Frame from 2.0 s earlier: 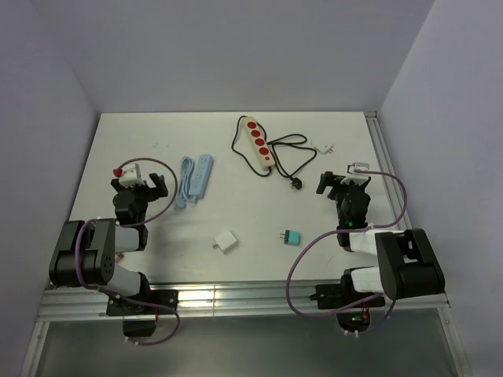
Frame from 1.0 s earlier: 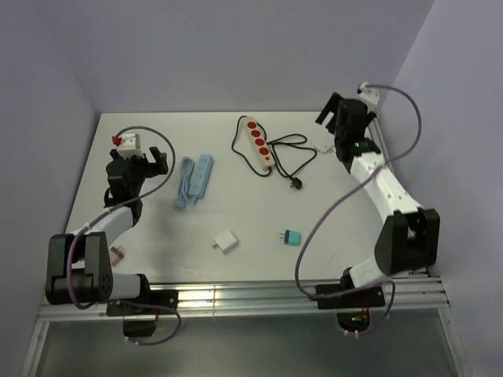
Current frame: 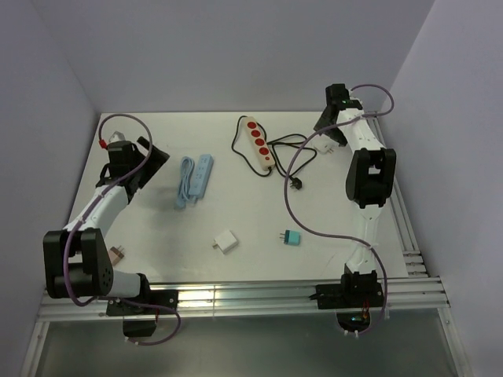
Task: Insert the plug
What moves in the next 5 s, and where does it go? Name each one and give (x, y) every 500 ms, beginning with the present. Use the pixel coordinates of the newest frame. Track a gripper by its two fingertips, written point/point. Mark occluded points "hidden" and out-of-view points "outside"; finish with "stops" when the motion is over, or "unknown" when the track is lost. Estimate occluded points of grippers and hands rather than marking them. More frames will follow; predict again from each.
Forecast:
white plug adapter: (322, 146) (322, 146) (322, 146) (322, 147) (322, 149) (323, 150) (323, 150) (323, 150) (323, 150) (322, 151) (317, 137)
robot's left gripper: (151, 174)/(167, 156) (167, 166)/(183, 151) (176, 162)/(191, 149) (177, 163)/(193, 151) (193, 161)/(208, 151) (201, 160)/(217, 153) (199, 171)/(216, 164) (201, 169)/(218, 162) (202, 169)/(218, 162) (204, 170)/(219, 163) (206, 169)/(220, 161)
robot's right gripper: (322, 135)/(339, 145) (316, 140)/(335, 147) (315, 141)/(332, 147) (317, 142)/(331, 147) (321, 141)/(325, 143) (318, 120)/(331, 128) (316, 142)/(332, 148) (316, 143)/(332, 148) (316, 147)/(332, 152) (316, 146)/(330, 151) (316, 128)/(329, 137)

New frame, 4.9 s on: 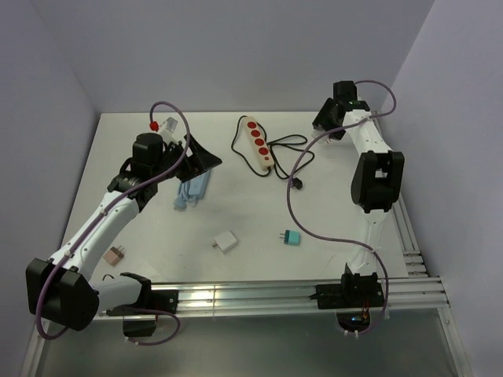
white plug adapter: (320, 135) (293, 152) (258, 169) (252, 171) (247, 174) (239, 180) (232, 218) (214, 198) hidden hidden (178, 165)
robot's left gripper: (206, 169)/(220, 161) (230, 167)/(248, 161) (239, 169)/(258, 165) (245, 170)/(255, 168) (245, 172)/(248, 171) (237, 180)/(240, 180) (236, 225)/(236, 227) (213, 200)/(216, 201) (183, 175)/(187, 174) (176, 169)/(179, 168) (178, 167)/(181, 166)
robot's right gripper: (316, 128)/(330, 137) (288, 145)/(300, 157) (250, 157)/(262, 170) (245, 159)/(256, 173) (240, 162)/(252, 176) (259, 161)/(274, 168) (255, 217)/(260, 215) (252, 216)/(260, 215) (238, 196)/(248, 198) (204, 177)/(216, 182) (198, 182)/(208, 186)

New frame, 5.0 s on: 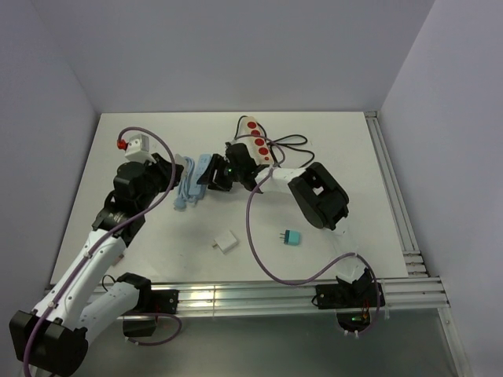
white plug adapter: (178, 165) (178, 166) (178, 166) (179, 168) (187, 173) (214, 202) (233, 226) (237, 233) (237, 230) (237, 225) (237, 221)
robot's left gripper: (178, 167)/(181, 166) (177, 168)/(181, 167) (177, 168)/(180, 167) (177, 170)/(180, 169) (181, 174)/(184, 174) (213, 201)/(214, 203) (237, 231)/(237, 233) (237, 233)/(237, 235) (239, 235)/(239, 237) (239, 236)/(240, 240) (224, 217)/(230, 234)
robot's right gripper: (198, 182)/(208, 187) (196, 183)/(204, 187) (197, 183)/(202, 186) (199, 190)/(202, 192) (206, 213)/(213, 214) (240, 197)/(249, 195) (243, 222)/(246, 214) (248, 215)/(253, 206) (242, 231)/(243, 221) (241, 231)/(241, 230) (243, 218)/(244, 216)

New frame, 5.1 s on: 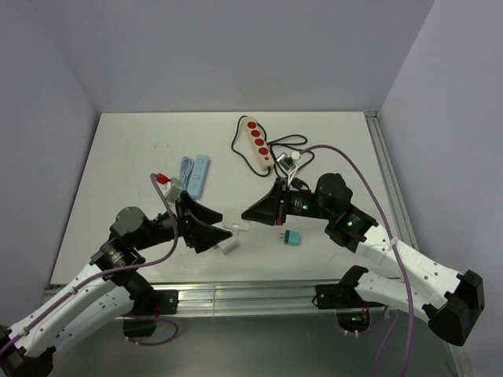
white plug adapter: (237, 219) (234, 221) (234, 222) (234, 226) (233, 230) (234, 226) (246, 202) (256, 179) (253, 172) (251, 171) (243, 175)
robot's left gripper: (225, 217)/(231, 231) (232, 217)/(234, 225) (233, 222)/(233, 224) (233, 227)/(234, 230) (233, 232)/(234, 235) (231, 229)/(231, 233) (195, 198)/(216, 201) (176, 196)/(192, 187) (180, 200)/(189, 194) (182, 199)/(188, 195) (185, 200)/(185, 200)
robot's right gripper: (242, 214)/(243, 212) (240, 215)/(240, 214) (237, 217)/(239, 213) (231, 221)/(232, 216) (230, 228)/(230, 225) (230, 227)/(230, 223) (249, 192)/(252, 190) (256, 171)/(259, 169) (252, 165)/(256, 163) (251, 165)/(254, 163) (241, 170)/(244, 168)

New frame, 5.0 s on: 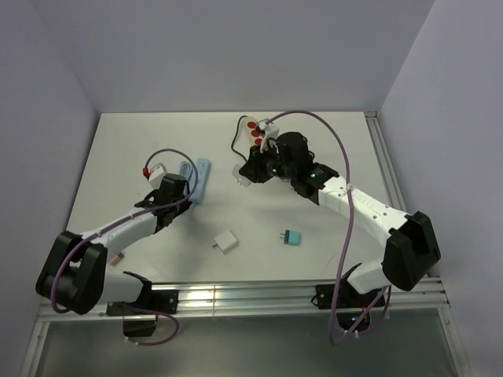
white plug adapter: (243, 175) (221, 179) (204, 186) (204, 187) (202, 187) (202, 188) (202, 190) (204, 191) (204, 191) stops
light blue power strip: (198, 181) (198, 195) (199, 206) stops
robot's left gripper: (184, 202)/(184, 202) (182, 219)/(182, 219) (179, 226)/(186, 221) (179, 226)/(188, 220) (181, 224)/(187, 220) (181, 226)/(187, 221) (181, 225)/(188, 220) (182, 225)/(188, 220) (182, 225)/(188, 220) stops
robot's right gripper: (240, 171)/(243, 169) (215, 174)/(218, 172) (200, 185)/(202, 182) (198, 186)/(199, 183) (193, 186)/(195, 183) (195, 189)/(196, 185) (195, 189)/(197, 186) (198, 191)/(199, 188) (200, 190)/(201, 186) stops

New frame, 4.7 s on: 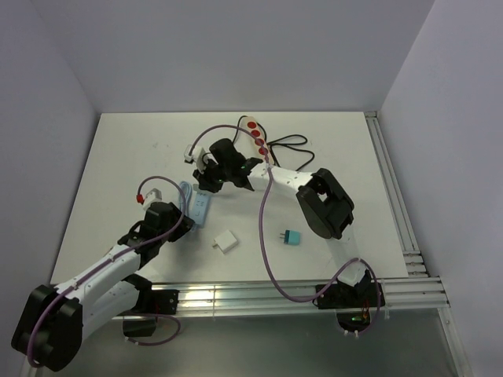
robot's left gripper: (184, 226)/(192, 221) (190, 224)/(190, 223) (184, 224)/(185, 224) (182, 228)/(182, 228) stops
robot's right gripper: (202, 187)/(203, 184) (201, 188)/(202, 184) (199, 189)/(201, 185) (196, 193)/(197, 190) (195, 193)/(197, 190) (194, 193)/(196, 189) (192, 194)/(194, 190) (194, 195)/(196, 192) (193, 197)/(195, 193) (199, 197)/(201, 194) (195, 197)/(197, 194)

